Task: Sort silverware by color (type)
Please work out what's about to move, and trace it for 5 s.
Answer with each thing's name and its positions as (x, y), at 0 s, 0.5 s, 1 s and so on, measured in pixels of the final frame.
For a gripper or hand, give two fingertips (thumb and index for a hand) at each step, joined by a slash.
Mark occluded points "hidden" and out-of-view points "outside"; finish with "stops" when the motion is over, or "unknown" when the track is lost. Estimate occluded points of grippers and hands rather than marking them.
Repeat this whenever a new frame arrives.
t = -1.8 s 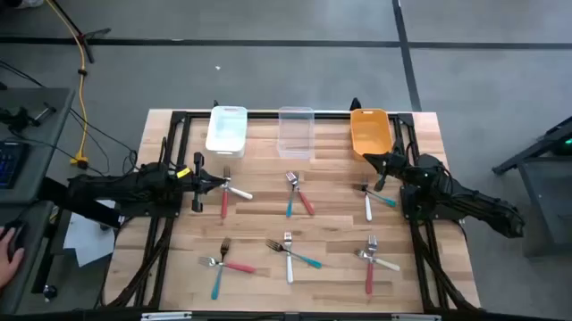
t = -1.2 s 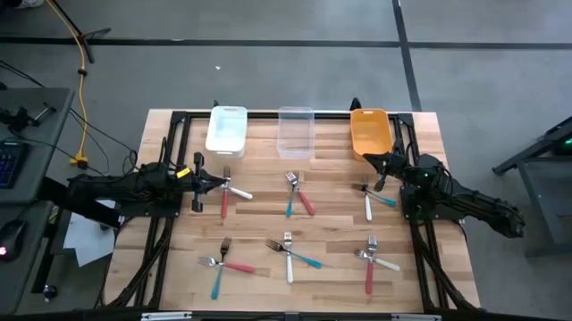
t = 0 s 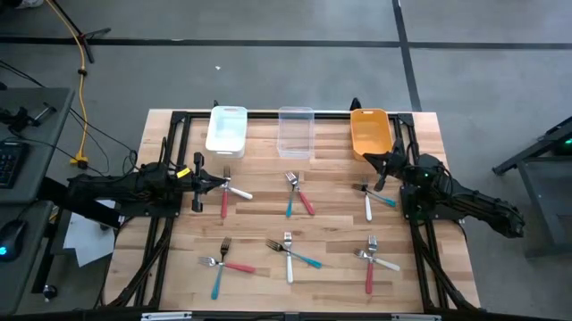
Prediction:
teal-handled fork: (374, 194) (374, 194) (374, 194) (374, 194) (374, 194) (374, 194) (372, 193) (368, 184) (367, 144) (367, 137) (367, 138)
robot's right gripper: (363, 154)/(363, 154) (366, 151)/(366, 151) (356, 166)/(356, 166) (361, 188)/(365, 183) (365, 194)/(369, 189) (364, 193)/(367, 189) (366, 191)/(367, 190) (354, 184)/(354, 183) (359, 136)/(360, 135) (366, 132)/(366, 131) (364, 135)/(365, 135)

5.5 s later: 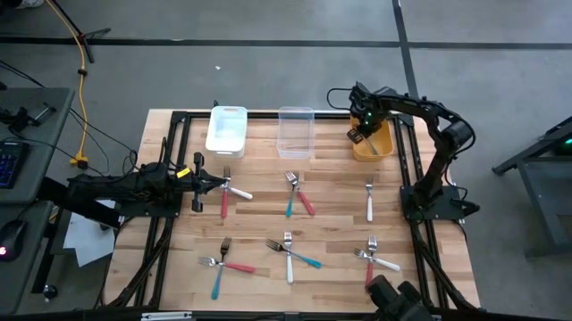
white-handled fork: (229, 188) (229, 188) (229, 188) (229, 188) (229, 188) (229, 188) (229, 188) (229, 188) (229, 188) (233, 179) (231, 153)
robot's left gripper: (226, 181)/(226, 181) (226, 181)/(226, 181) (225, 180)/(225, 180) (225, 175)/(225, 175) (235, 182)/(235, 182) (241, 183)/(241, 183) (236, 188)/(236, 191) (237, 185)/(237, 193) (233, 187)/(233, 194) (234, 186)/(234, 188) (234, 143)/(236, 145)
robot's right gripper: (365, 136)/(367, 135) (360, 127)/(363, 124) (345, 136)/(345, 136) (334, 160)/(335, 160) (332, 162)/(332, 162) (331, 168)/(331, 168) (331, 175)/(331, 175) stops

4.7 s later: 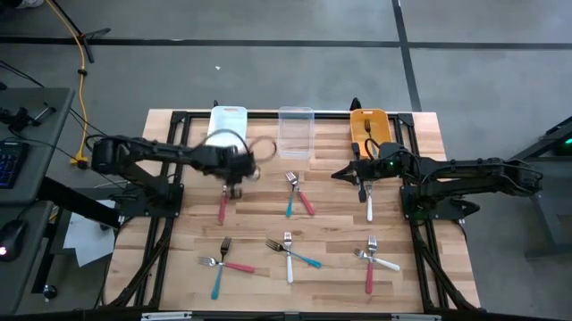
white-handled fork: (236, 173) (228, 140) (226, 129) (227, 131) (228, 133) stops
robot's left gripper: (239, 173)/(239, 175) (229, 130)/(231, 132) (226, 127)/(227, 128) (227, 130)/(228, 131) (226, 128)/(230, 131) (234, 121)/(235, 122) (249, 148)/(249, 148) (250, 177)/(250, 177) (251, 185)/(251, 185) (249, 220)/(249, 220) (241, 244)/(241, 246)
robot's right gripper: (331, 177)/(331, 177) (332, 178)/(332, 178) (331, 177)/(331, 177) (332, 178)/(332, 178) (332, 179)/(332, 179) (332, 173)/(332, 173) (325, 178)/(325, 178) (318, 190)/(319, 187) (301, 200)/(303, 189) (289, 206)/(290, 195) (294, 213)/(294, 213)

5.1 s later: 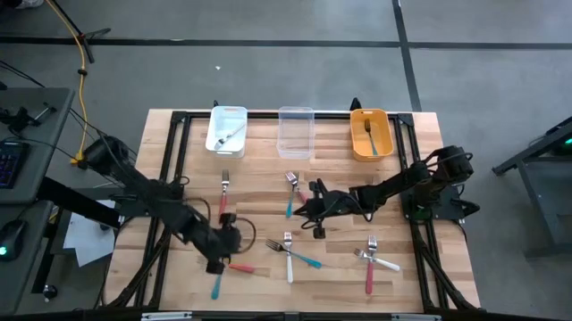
pink-handled fork: (227, 265) (227, 265) (228, 262) (229, 256) (240, 233) (265, 171) (285, 119) (291, 120) (292, 123) (291, 129) (290, 135)
robot's left gripper: (240, 248)/(239, 252) (237, 257)/(235, 268) (235, 260)/(233, 268) (230, 260)/(230, 263) (251, 233)/(251, 236) (276, 155)/(278, 157) (295, 114)/(296, 116) (296, 117)/(297, 118) (294, 119)/(296, 120) (293, 128)/(294, 129) (290, 131)/(291, 132)
robot's right gripper: (294, 215)/(294, 215) (295, 223)/(295, 222) (296, 224)/(296, 223) (296, 224)/(296, 223) (297, 225)/(297, 223) (297, 214)/(298, 213) (307, 210)/(307, 209) (314, 208)/(314, 207) stops

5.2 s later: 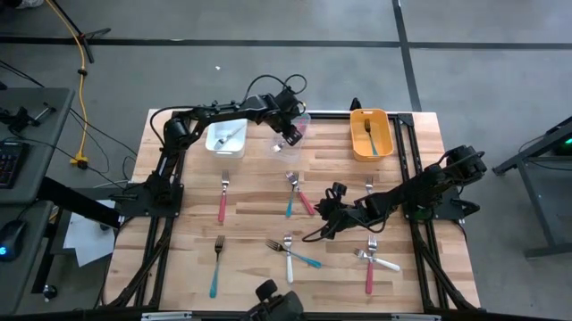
hand on the right: outside outside outside outside outside outside outside (326, 310)/(329, 301) (330, 309)/(333, 300) (329, 311)/(332, 302) (342, 317)/(344, 310)
robot's left gripper: (289, 130)/(292, 134) (287, 130)/(288, 133) (267, 134)/(267, 134) (256, 141)/(256, 141) (256, 141)/(256, 141) (256, 142)/(256, 142) (256, 142)/(256, 142) (256, 142)/(256, 142) (256, 142)/(256, 142) (256, 142)/(256, 142) (264, 148)/(264, 148)
robot's right gripper: (315, 208)/(315, 207) (306, 195)/(307, 194) (292, 171)/(292, 170) (289, 157)/(289, 156) (295, 155)/(295, 154) (297, 155)/(298, 154) (294, 129)/(294, 128) (296, 124)/(296, 123) (303, 122)/(304, 121) (302, 121)/(302, 120) (315, 120)/(315, 120)

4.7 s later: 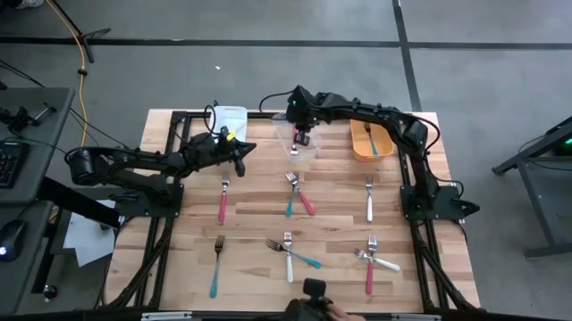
hand on the right: (327, 313)/(329, 305) (352, 319)/(354, 313) outside outside outside outside outside outside outside outside outside
robot's left gripper: (256, 145)/(256, 145) (272, 150)/(272, 150) (273, 139)/(273, 139) (274, 129)/(274, 129) (274, 123)/(274, 123) (272, 123)/(272, 123) (274, 120)/(274, 120) (276, 119)/(276, 119) (278, 136)/(278, 136) (263, 164)/(263, 164) (263, 167)/(263, 167)
robot's right gripper: (298, 126)/(298, 125) (320, 120)/(320, 120) (328, 135)/(328, 135) (318, 150)/(318, 150) (310, 155)/(310, 155) (321, 149)/(321, 149) (332, 153)/(332, 153) (333, 156)/(333, 156) (338, 179)/(338, 179) (360, 221)/(360, 220) (359, 251)/(362, 237)

